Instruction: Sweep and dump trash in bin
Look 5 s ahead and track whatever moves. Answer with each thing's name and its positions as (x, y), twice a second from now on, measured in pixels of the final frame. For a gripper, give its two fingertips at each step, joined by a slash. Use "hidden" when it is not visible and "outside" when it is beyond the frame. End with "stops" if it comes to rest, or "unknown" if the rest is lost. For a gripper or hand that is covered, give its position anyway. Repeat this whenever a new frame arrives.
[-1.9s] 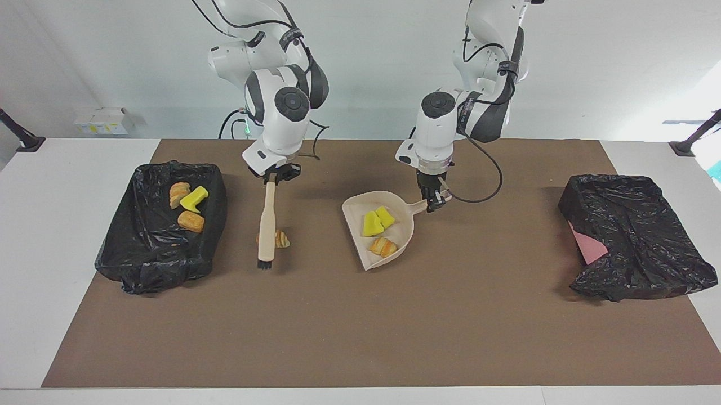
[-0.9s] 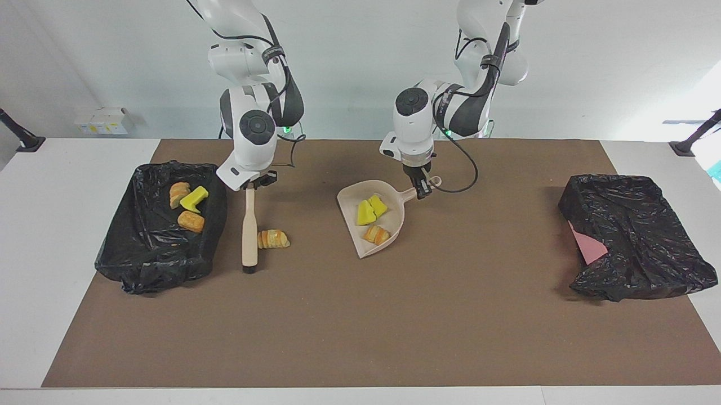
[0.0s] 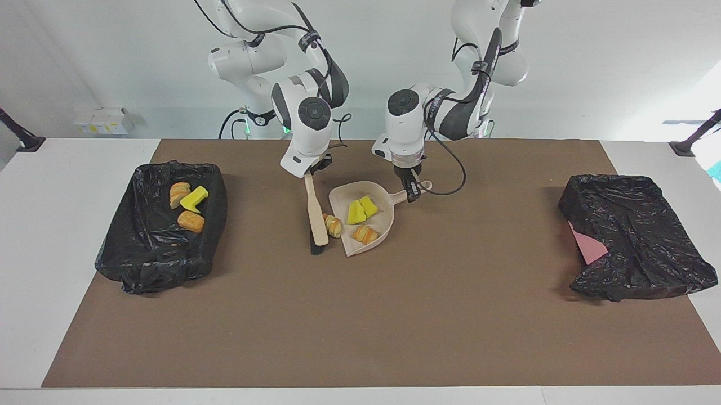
beige hand brush: (315, 214) (331, 206) (336, 203) (338, 201) (349, 186) (357, 171) (362, 159) stops
beige dustpan: (364, 215) (362, 216) (382, 228) (419, 237) (467, 225) (519, 214) (581, 201) (637, 201) (675, 205) (695, 203) (699, 188)
striped croissant piece: (331, 225) (348, 221) (369, 231) (404, 240) (450, 228) (502, 217) (564, 204) (617, 204) (638, 216) (633, 223) (628, 225)
orange bread piece: (364, 234) (362, 235) (386, 248) (423, 260) (471, 250) (525, 239) (588, 225) (643, 222) (681, 228) (669, 239) (660, 243)
large yellow sponge piece: (355, 213) (369, 218) (394, 230) (432, 240) (480, 230) (534, 219) (597, 207) (653, 204) (688, 205) (661, 215) (658, 219)
small yellow sponge piece: (368, 206) (364, 205) (388, 216) (424, 224) (470, 212) (521, 201) (583, 190) (641, 188) (673, 190) (655, 203) (645, 210)
robot's left gripper: (408, 194)/(412, 201) (404, 199)/(407, 206) (428, 210)/(432, 218) (469, 221)/(473, 230) (512, 211)/(517, 221) (573, 201)/(579, 211) (638, 189)/(645, 198) (705, 183)/(713, 192) outside outside outside
robot's right gripper: (302, 174)/(310, 173) (316, 166)/(324, 165) (319, 165)/(327, 164) (325, 164)/(334, 163) (344, 149)/(353, 149) (351, 133)/(359, 133) (357, 122)/(364, 122) (358, 127)/(365, 127) (359, 128)/(366, 128) (356, 128)/(368, 128) (359, 134)/(377, 134)

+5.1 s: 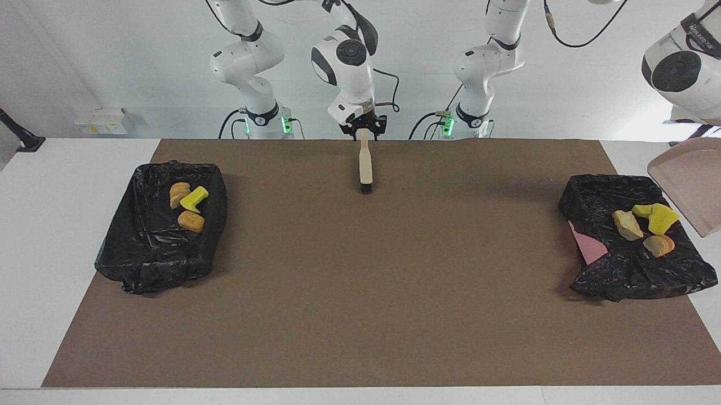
beige dustpan: (699, 182) (616, 199) (542, 215) (488, 222) (439, 230) (399, 250) (384, 252) (377, 257) stops
robot's left gripper: outside (665, 142)/(677, 149) (561, 157)/(574, 161) (488, 168)/(500, 169) (433, 178)/(445, 180) (395, 199)/(406, 200) (383, 201)/(394, 202) (373, 214)/(388, 215) (401, 221)/(434, 218) (475, 228)/(508, 223) (521, 216)/(556, 214)
robot's right gripper: (356, 139)/(375, 139) (321, 164)/(347, 165) (264, 167)/(297, 171) (220, 140)/(257, 145) (206, 136)/(245, 142) (198, 137)/(237, 143) stops

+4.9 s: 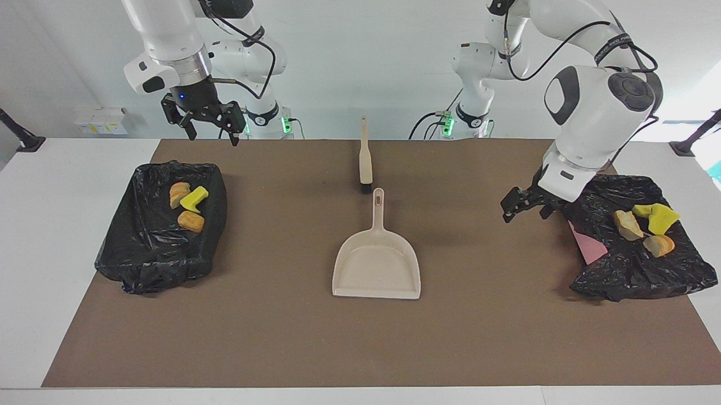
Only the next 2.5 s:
robot's left gripper: (508, 219)/(542, 216) (553, 204)/(591, 206) (565, 180)/(606, 183) (593, 166)/(634, 169) (571, 155)/(611, 156) (568, 146)/(607, 148)

